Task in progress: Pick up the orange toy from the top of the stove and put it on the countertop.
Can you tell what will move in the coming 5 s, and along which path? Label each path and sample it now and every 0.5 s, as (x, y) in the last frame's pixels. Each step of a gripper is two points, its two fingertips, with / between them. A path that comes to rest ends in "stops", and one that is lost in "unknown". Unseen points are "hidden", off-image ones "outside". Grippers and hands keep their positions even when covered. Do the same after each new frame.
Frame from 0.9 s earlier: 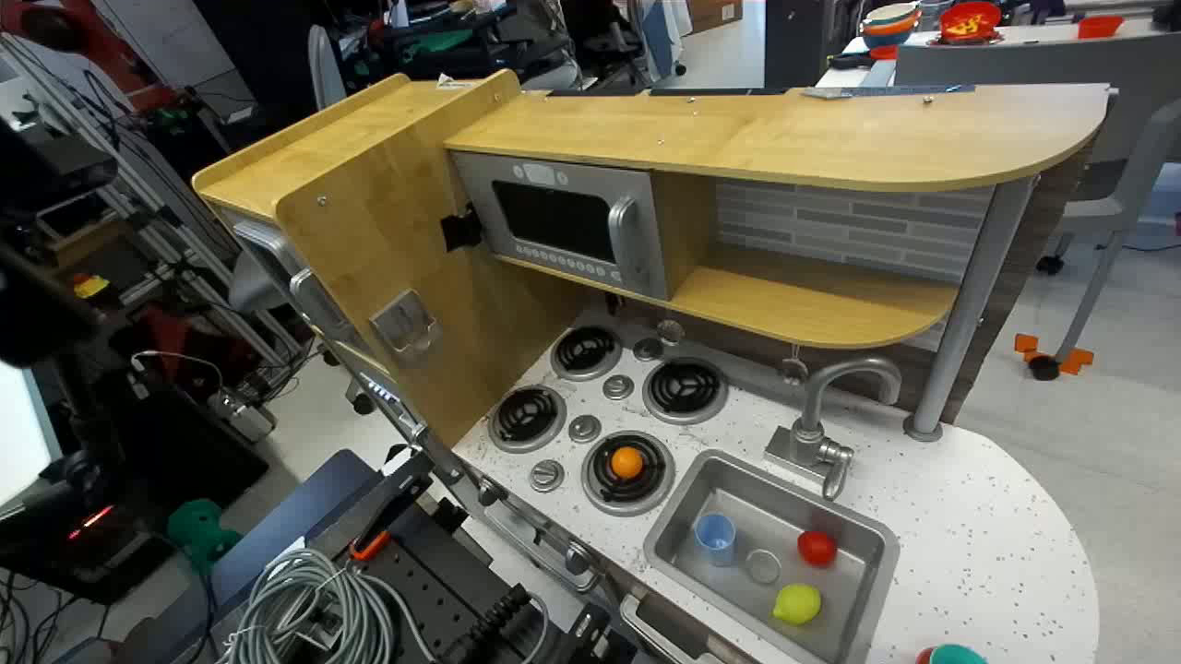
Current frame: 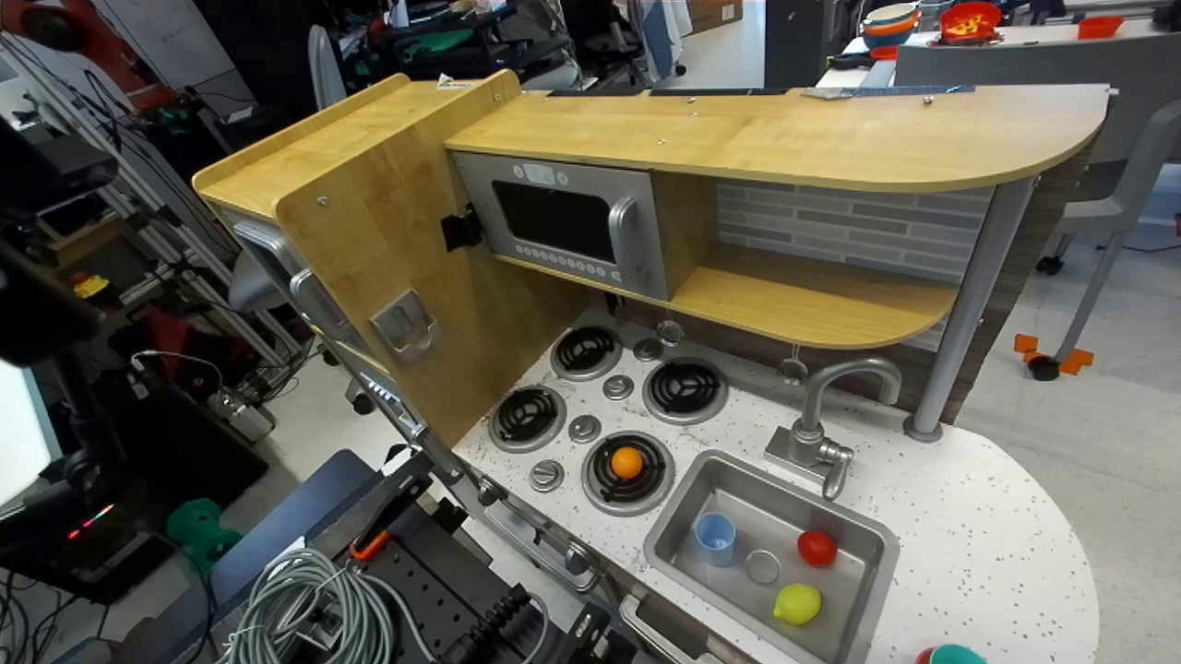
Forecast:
gripper: (60, 343)/(34, 200) (221, 336)/(172, 219) (506, 407)/(441, 343) (590, 492)/(525, 444) (625, 540)/(564, 495) (643, 524)/(585, 492) (643, 497)/(586, 474) (655, 478)/(600, 460) (651, 465)/(597, 456) (669, 470)/(615, 463) (650, 473)/(609, 468)

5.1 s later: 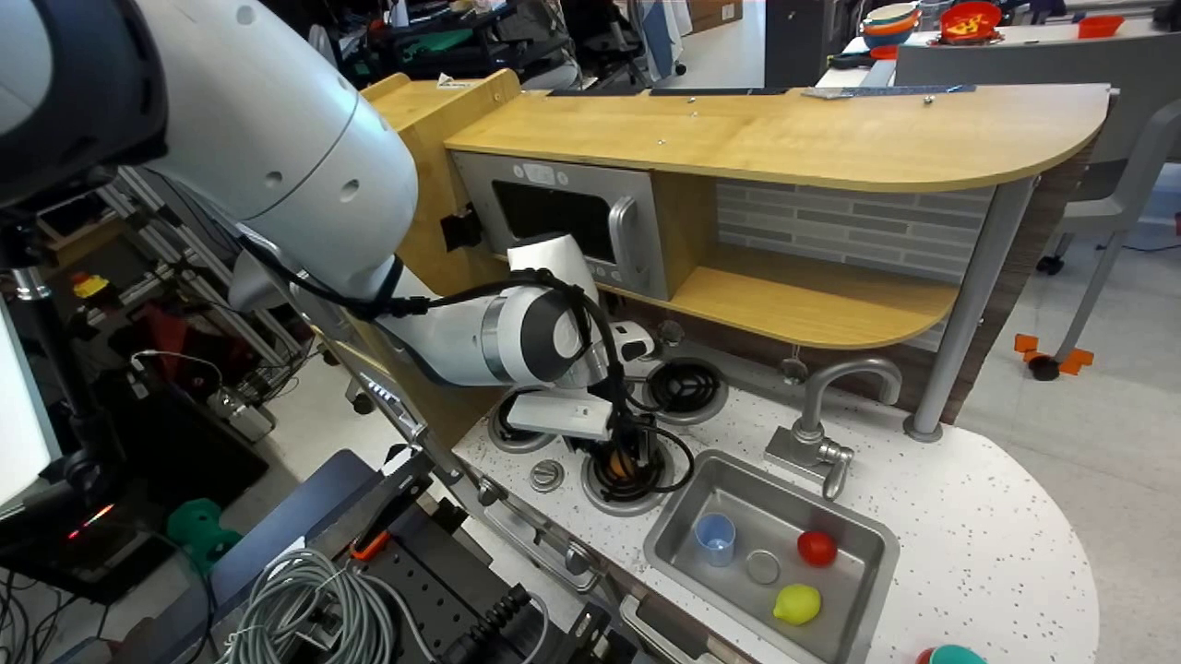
orange toy ball: (622, 463) hidden hidden hidden hidden (963, 537) (952, 549) (937, 564) (924, 577) stops
gripper: (642, 474)/(608, 469) (635, 474)/(611, 471) (686, 504)/(658, 494) (782, 524)/(751, 502) (910, 526)/(871, 497) (976, 572)/(934, 539) (955, 585)/(919, 554) (930, 601)/(897, 572) (958, 611)/(894, 561) (1003, 595)/(913, 537) (1043, 605)/(937, 541)

